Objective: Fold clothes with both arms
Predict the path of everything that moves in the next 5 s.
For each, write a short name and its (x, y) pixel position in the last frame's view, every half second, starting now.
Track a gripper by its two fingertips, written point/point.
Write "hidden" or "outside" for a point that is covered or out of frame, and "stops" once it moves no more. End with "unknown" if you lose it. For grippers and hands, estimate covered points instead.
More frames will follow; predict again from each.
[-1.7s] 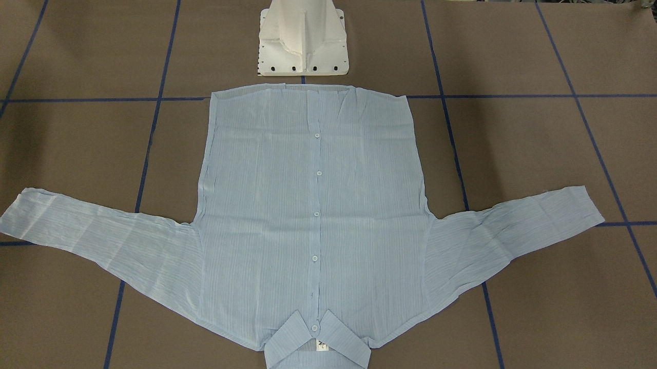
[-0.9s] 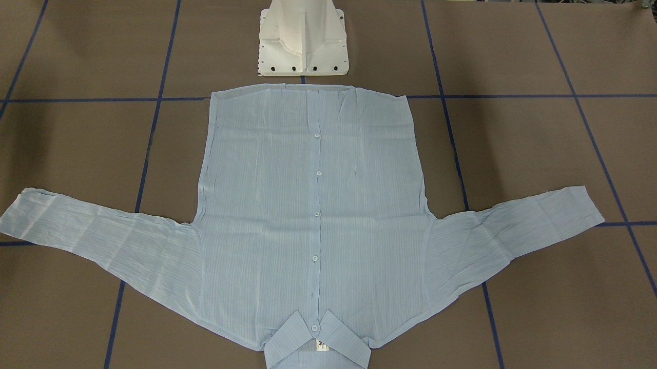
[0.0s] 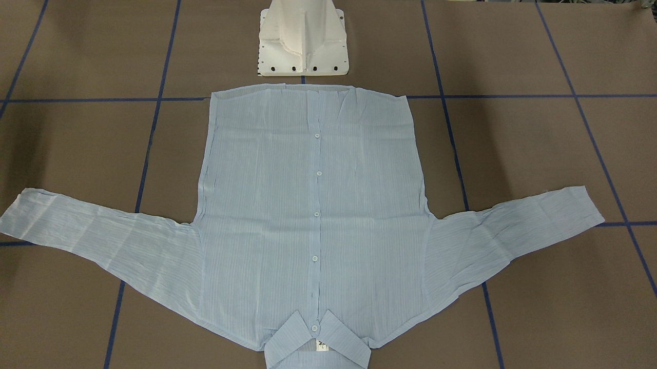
robot's right gripper: outside outside outside (1, 218)/outside (10, 216)/outside (12, 219)/outside (12, 222)/outside (11, 223)/outside (9, 224)/outside (3, 225)/outside (10, 226)/(10, 226)

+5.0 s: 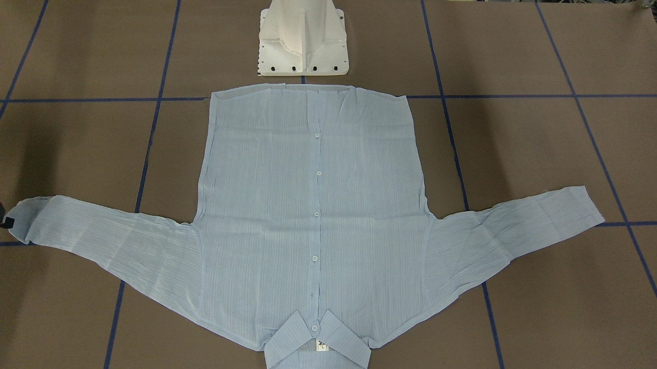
light blue button-up shirt: (310, 225) (316, 225) (321, 225) (327, 225) (333, 225) (339, 224) stops
robot's left gripper: outside outside outside outside outside outside outside outside (640, 210)/(604, 201) (635, 212)/(602, 205) (601, 201)/(573, 198)
robot's right gripper: (12, 225)/(12, 225) (60, 213)/(60, 213) (159, 210)/(159, 210) (270, 235)/(270, 235) (349, 233)/(349, 233) (381, 224)/(381, 224) (391, 222)/(381, 221) (411, 216)/(371, 214) (358, 209)/(321, 206) (284, 215)/(251, 211) (261, 218)/(230, 212)

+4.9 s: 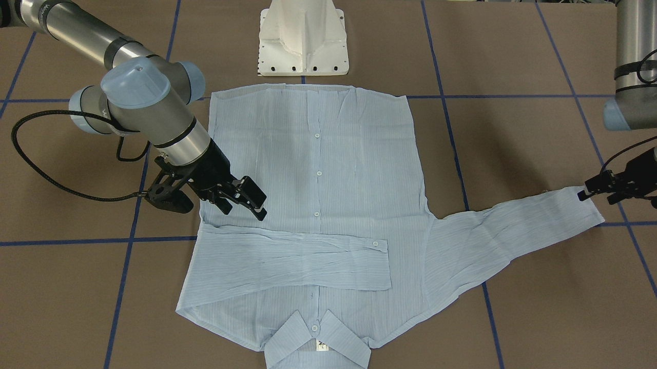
light blue button-up shirt: (339, 224) (339, 224) (339, 224) (339, 224) (339, 225) (338, 225) (338, 225) (332, 225) (324, 224) (316, 224) (312, 223)
robot's left gripper: (608, 202)/(580, 198) (592, 190)/(566, 187) (592, 184)/(567, 181) (595, 187)/(570, 186) (589, 189)/(573, 188) (581, 189)/(578, 189) (572, 190)/(571, 190) (529, 226)/(529, 226) (381, 242)/(381, 242) (284, 235)/(284, 235) (255, 219)/(255, 219)
robot's right gripper: (263, 217)/(231, 212) (259, 219)/(227, 214) (254, 221)/(223, 216) (246, 223)/(215, 217) (243, 223)/(212, 217) (243, 223)/(212, 216) (241, 225)/(210, 218) (214, 233)/(184, 223) (168, 239)/(139, 228) (143, 242)/(114, 232) (141, 243)/(111, 233)

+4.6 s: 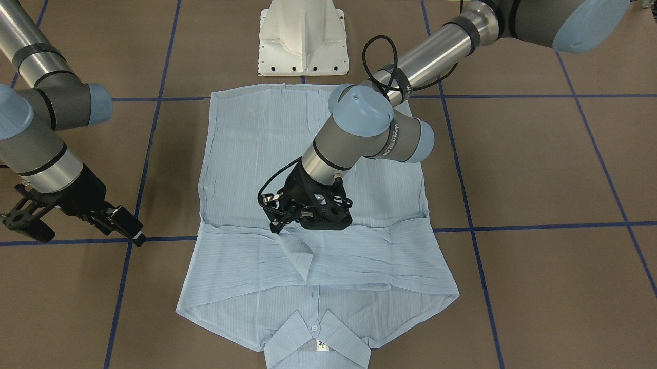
robot's left gripper: (275, 231)/(275, 231) (251, 217)/(251, 217) (247, 214)/(246, 213) (262, 208)/(230, 204) (324, 177)/(288, 169) (388, 157)/(356, 146) (408, 149)/(379, 140) (421, 131)/(392, 122) (425, 132)/(396, 123) stops
robot's right gripper: (142, 243)/(112, 232) (140, 244)/(110, 234) (137, 246)/(108, 235) (141, 243)/(112, 233) (191, 192)/(163, 184) (238, 121)/(209, 111) (240, 95)/(212, 84) (233, 98)/(206, 86) (230, 102)/(205, 89) (226, 103)/(208, 93) (218, 100)/(216, 98)

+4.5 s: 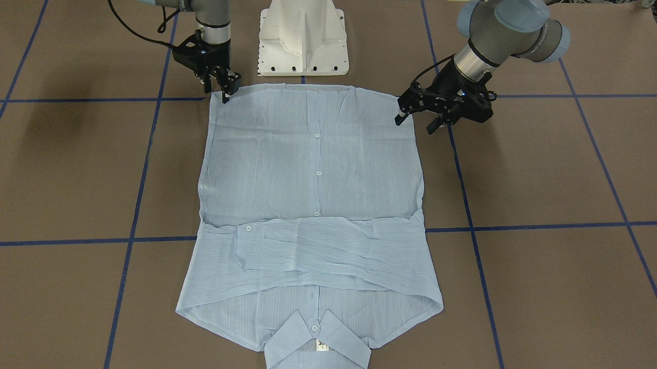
robot's left gripper: (426, 133)/(397, 124) (426, 133)/(397, 125) (434, 132)/(404, 125) (429, 109)/(402, 109) (409, 96)/(383, 99) (409, 96)/(384, 100) (411, 98)/(389, 102) (406, 101)/(395, 103) (406, 101)/(397, 102) stops
robot's right gripper: (226, 103)/(208, 93) (219, 100)/(215, 98) (219, 96)/(219, 95) stops

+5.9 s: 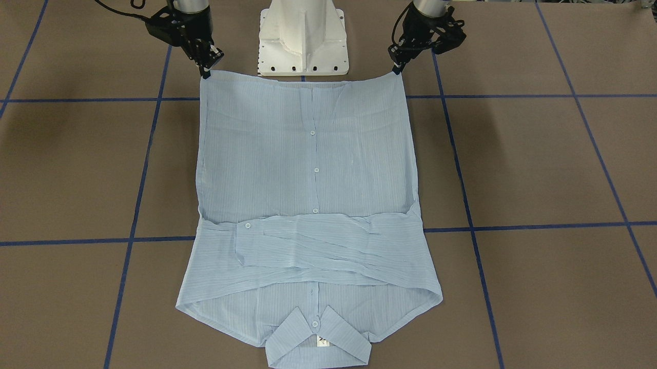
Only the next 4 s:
light blue button-up shirt: (310, 215) (310, 212) (309, 209) (309, 220) (310, 237) (310, 250) (311, 256) (311, 261) (310, 264)
robot's left gripper: (396, 74)/(395, 74) (399, 67)/(399, 67) (396, 75)/(395, 75) (419, 106)/(419, 106) (430, 132)/(430, 132) (440, 188)/(440, 188) (444, 221)/(444, 221) (448, 252)/(448, 252) (444, 271)/(444, 271)
robot's right gripper: (206, 78)/(206, 78) (203, 70)/(203, 70) (210, 80)/(210, 80) (202, 105)/(202, 105) (189, 135)/(189, 135) (184, 180)/(183, 179) (180, 239)/(180, 239) (182, 269)/(182, 269) (173, 281)/(173, 281)

